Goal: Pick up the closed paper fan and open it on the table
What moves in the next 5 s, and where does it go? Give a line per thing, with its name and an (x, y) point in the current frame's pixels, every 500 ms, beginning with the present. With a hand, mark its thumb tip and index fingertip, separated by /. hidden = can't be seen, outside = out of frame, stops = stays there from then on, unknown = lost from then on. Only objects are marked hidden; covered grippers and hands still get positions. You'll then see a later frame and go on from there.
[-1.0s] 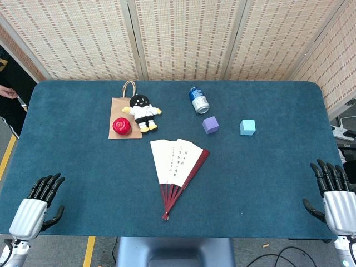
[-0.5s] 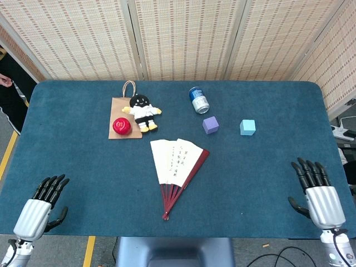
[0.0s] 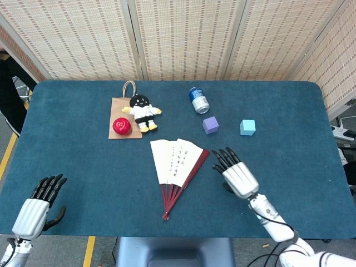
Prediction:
paper folding fan with red ribs: (176, 169) (176, 169) (174, 168) (169, 165) (155, 161) (137, 156) (121, 156) (113, 159) (115, 153) (131, 143) (138, 140)
left robot hand: (65, 207)/(66, 179) (61, 204)/(62, 176) (59, 202)/(60, 175) (60, 201)/(64, 179) (68, 199)/(74, 188) (86, 186)/(82, 159) (101, 178)/(93, 150) (104, 176)/(100, 159) (97, 175)/(96, 161) (85, 166)/(85, 156) (81, 168)/(81, 160)
right robot hand: (224, 185)/(214, 167) (197, 174)/(192, 165) (189, 174)/(183, 164) (182, 174)/(176, 163) (166, 169)/(160, 159) (147, 160)/(144, 150) (131, 159)/(129, 150) (126, 160)/(124, 151) (130, 155)/(129, 147) (155, 146)/(155, 138) (175, 154)/(174, 146)

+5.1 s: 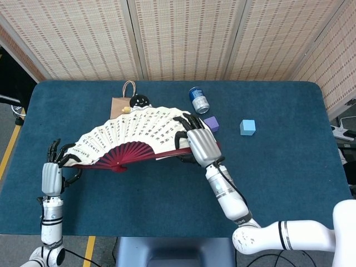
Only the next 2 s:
paper folding fan with red ribs: (139, 140) (153, 155) (169, 169) (177, 173) (177, 173)
left robot hand: (81, 169)/(80, 161) (81, 180)/(81, 166) (84, 187)/(83, 163) (78, 187)/(74, 162) (62, 195)/(63, 167)
right robot hand: (179, 157)/(177, 148) (195, 176)/(193, 167) (217, 192)/(212, 178) (252, 198)/(242, 163) (283, 193)/(284, 152)

